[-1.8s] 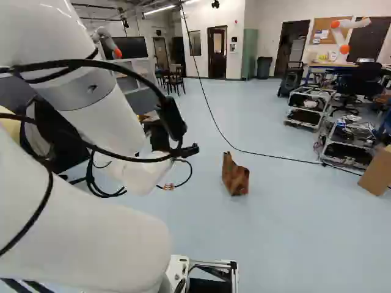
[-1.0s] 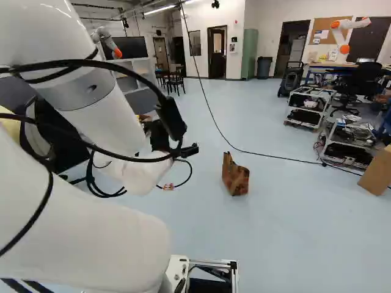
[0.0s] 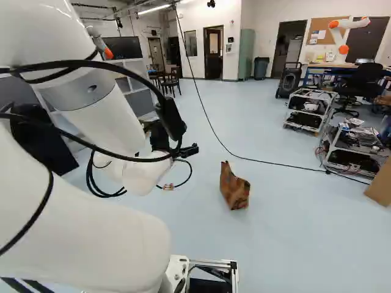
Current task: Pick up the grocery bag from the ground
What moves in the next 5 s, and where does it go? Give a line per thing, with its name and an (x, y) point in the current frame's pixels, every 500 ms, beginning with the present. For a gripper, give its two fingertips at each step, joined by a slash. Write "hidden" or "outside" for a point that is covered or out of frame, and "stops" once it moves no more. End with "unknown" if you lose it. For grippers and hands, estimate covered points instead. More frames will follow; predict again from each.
brown paper grocery bag: (234, 189) (227, 196) (218, 203) (209, 212) (205, 217) stops
robot's right gripper: (169, 146)/(196, 146) (169, 146)/(196, 146) (169, 146)/(196, 146) (169, 146)/(196, 146) (175, 144)/(201, 145) (181, 147)/(205, 150) (184, 156)/(206, 160) (185, 161)/(206, 165) (189, 168)/(209, 173) (194, 173)/(213, 179) (193, 179)/(213, 180)

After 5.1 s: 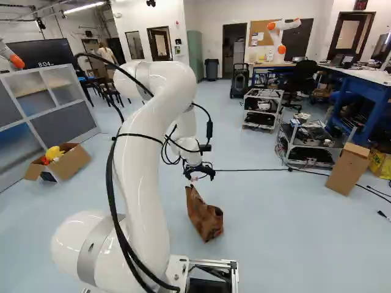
robot's right gripper: (193, 180)/(213, 181) (192, 189)/(211, 184) (191, 199)/(208, 189) (192, 203)/(207, 192) (192, 207)/(207, 196) (193, 210)/(207, 199) (193, 214)/(207, 203) (196, 215)/(206, 207) (201, 212)/(201, 212) (200, 209)/(201, 209) (200, 206)/(201, 206)

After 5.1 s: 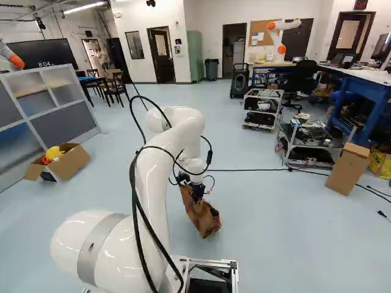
brown paper grocery bag: (200, 212) (200, 210) (199, 209) (199, 207) (199, 206) (199, 204) (199, 203) (199, 202) (200, 199) (200, 188) (199, 176)
robot's right gripper: (200, 205)/(201, 205) (200, 203)/(200, 203) (199, 202)/(200, 201) (198, 200)/(199, 199) (198, 197)/(198, 197) (197, 195)/(198, 195) (197, 193)/(197, 193) (197, 192)/(197, 192) (198, 189)/(198, 188) (199, 182)/(200, 182) (199, 172)/(200, 172)

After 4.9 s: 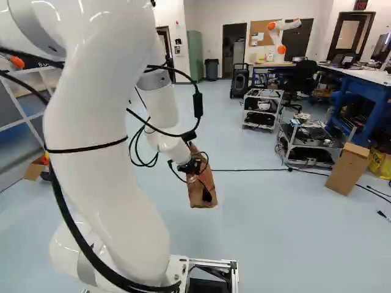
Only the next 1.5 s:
brown paper grocery bag: (200, 178) (197, 167) (194, 159) (191, 154)
robot's right gripper: (199, 174)/(200, 174) (196, 162)/(197, 162) (191, 153)/(192, 153) (187, 148)/(188, 148)

